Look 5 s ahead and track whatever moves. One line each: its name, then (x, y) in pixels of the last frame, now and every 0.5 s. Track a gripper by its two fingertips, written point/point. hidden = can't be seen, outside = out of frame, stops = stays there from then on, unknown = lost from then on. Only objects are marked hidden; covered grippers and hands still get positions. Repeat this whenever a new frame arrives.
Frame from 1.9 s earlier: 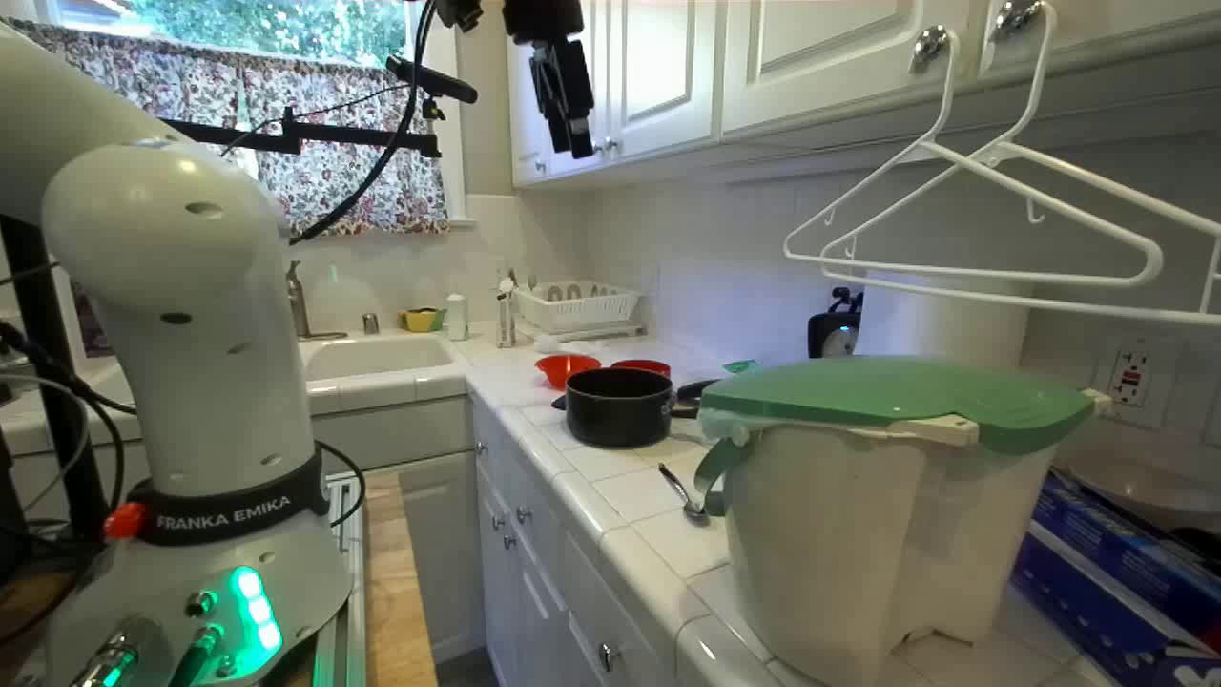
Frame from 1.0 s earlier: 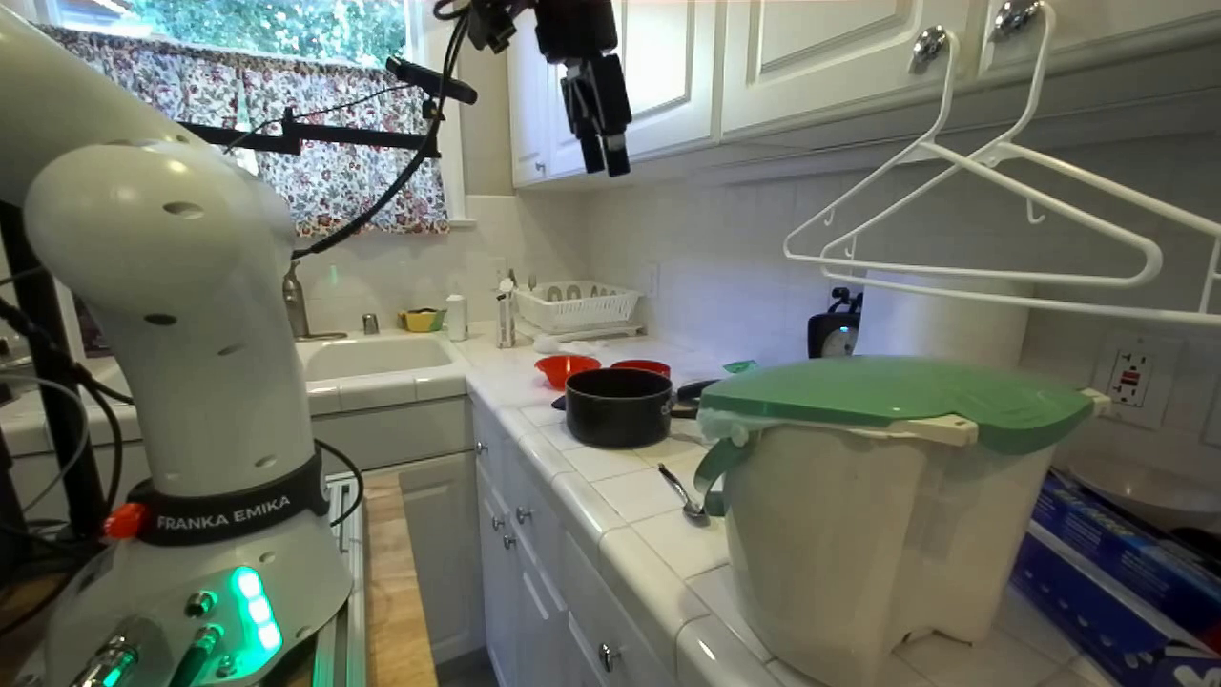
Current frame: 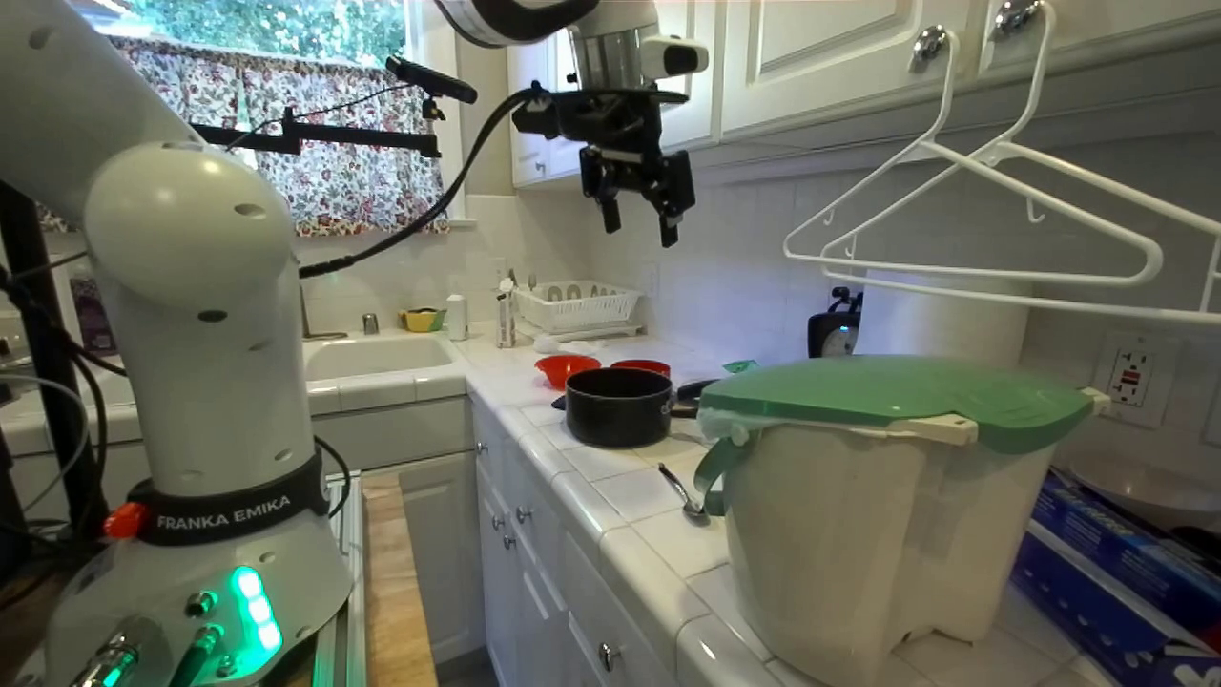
gripper: (670, 245)/(618, 233) (658, 294)/(619, 282) (648, 304)/(616, 292) (654, 325)/(646, 310) (639, 370)/(654, 354) (645, 383)/(662, 367) (643, 393)/(679, 381) (657, 422)/(694, 403) (660, 433)/(698, 413) (653, 440)/(692, 420) (643, 464)/(682, 445)

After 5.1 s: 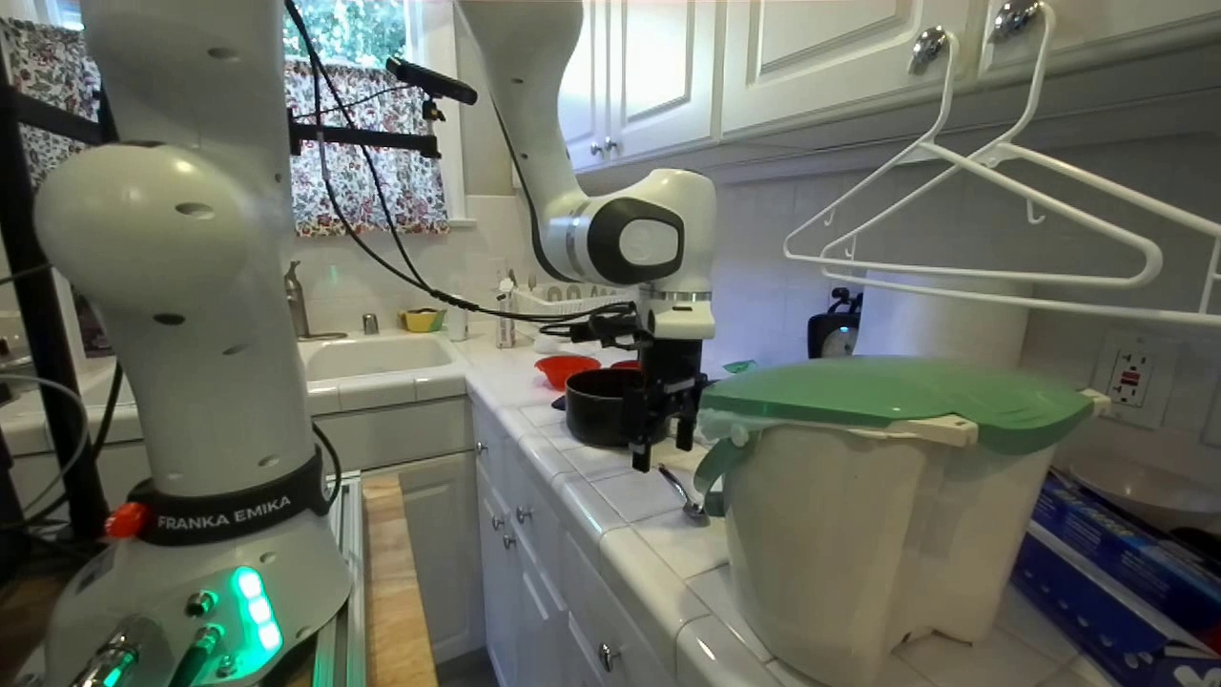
metal spoon: (681, 494) (681, 494) (681, 494) (677, 491) (678, 472) (686, 440) (695, 408) (697, 386) stops
gripper: (644, 467)/(683, 448) (653, 486)/(691, 466) (661, 497)/(692, 481) (676, 499)/(686, 493) (682, 495)/(685, 493) (696, 469)/(699, 467) (709, 422)/(712, 421) (718, 391)/(720, 390) (717, 391)/(720, 390) (712, 391)/(715, 390) (704, 391)/(707, 390)

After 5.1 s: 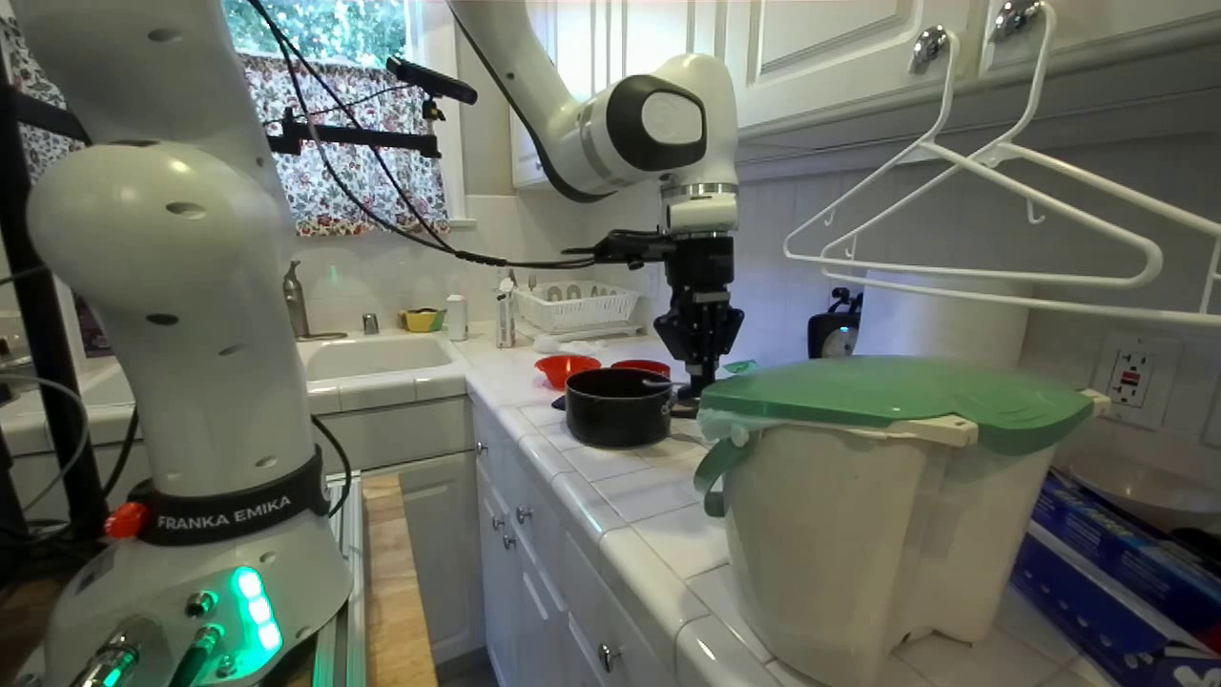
metal spoon: (689, 384) (699, 391) (705, 391) (709, 391) (715, 389) (719, 391) stops
gripper: (704, 393)/(707, 392) (709, 396)/(713, 395) (715, 395)/(719, 394) (717, 392)/(722, 391) (722, 389)/(727, 388) (724, 393)/(728, 393) stops

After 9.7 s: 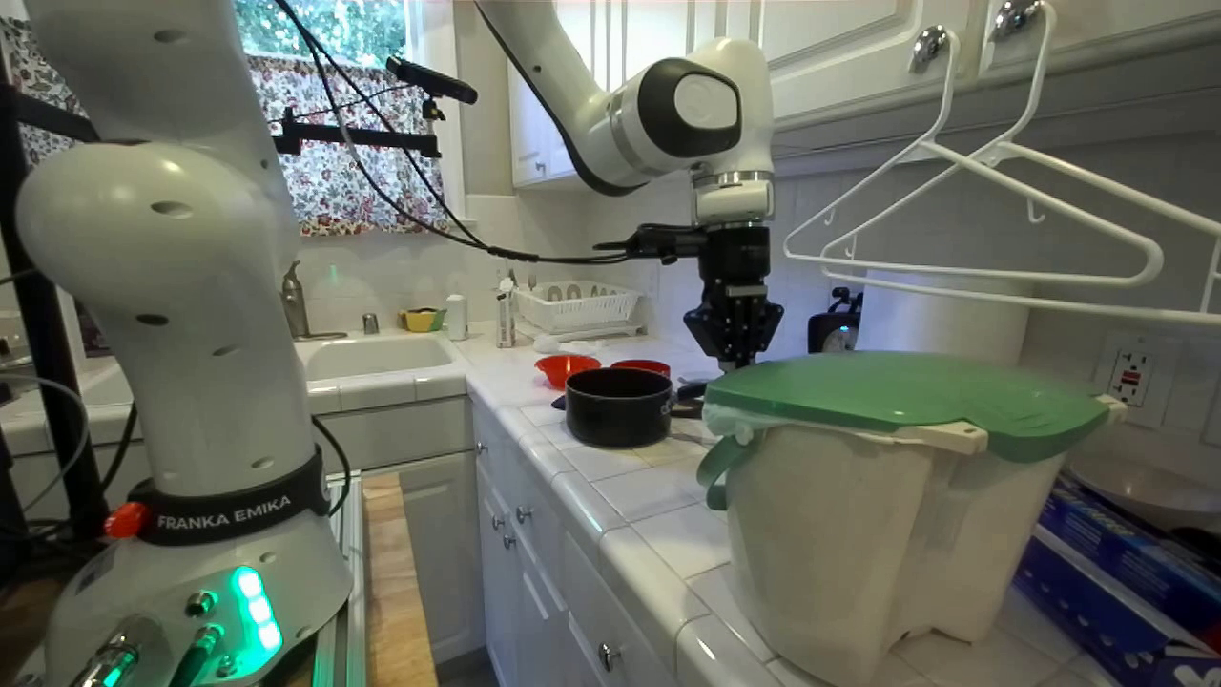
metal spoon: (729, 385) (728, 385) (728, 385) (727, 385) (713, 396) (698, 407) (682, 418) (668, 430) (668, 422) (669, 413) (674, 405)
gripper: (738, 392)/(742, 391) (737, 393)/(740, 392) (739, 392)/(742, 391) (736, 393)/(740, 392) (721, 400)/(725, 400) (705, 410)/(709, 410) (690, 419)/(695, 420) (674, 436)/(679, 437) (667, 443)/(673, 444) (682, 413)/(686, 413) (686, 412)/(690, 413)

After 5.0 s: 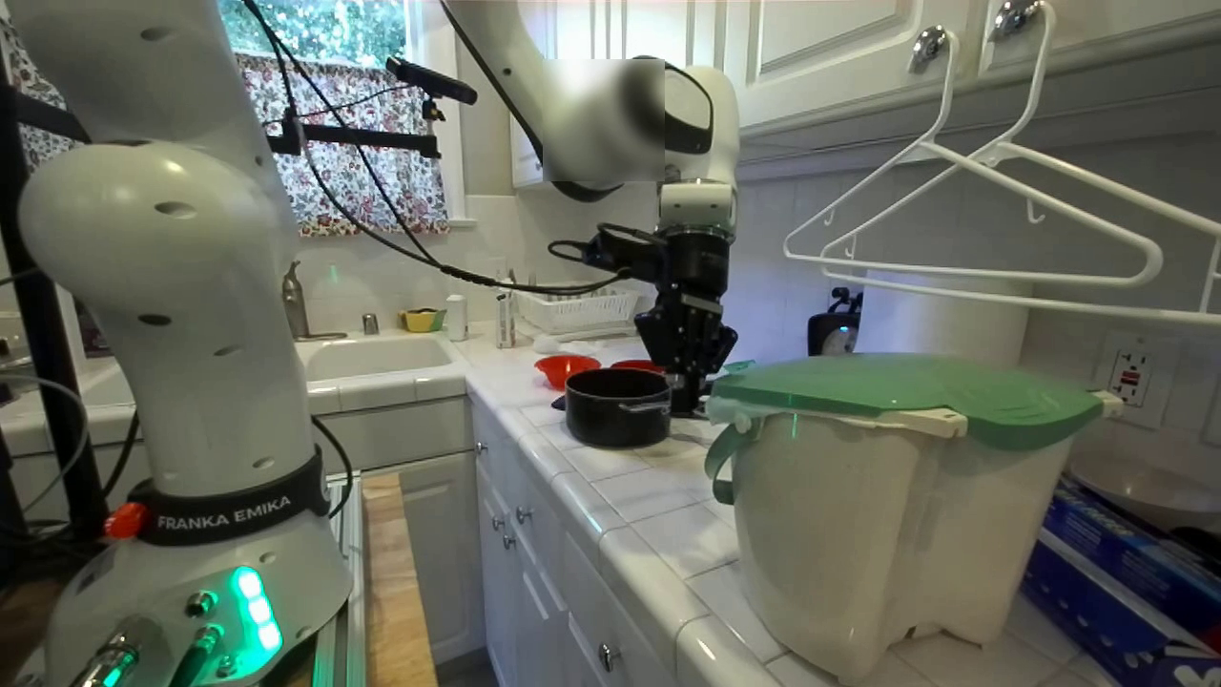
metal spoon: (674, 405) (686, 429) (690, 436) (689, 435) (674, 459) (679, 440) (689, 417) (691, 414) (683, 426) (675, 438) (674, 426)
white bin with green lid: (897, 504) (914, 520) (923, 521) (928, 516) (929, 515) (929, 515) (934, 511) (942, 511) (949, 519) (956, 527) (958, 529)
gripper: (686, 412)/(690, 413) (696, 435)/(701, 436) (700, 435)/(705, 435) (706, 432)/(710, 432) (674, 472)/(680, 472) (688, 450)/(693, 449) (706, 414)/(709, 412) (717, 419)/(721, 418) (714, 459)/(720, 458) (697, 448)/(702, 447) (664, 436)/(667, 435)

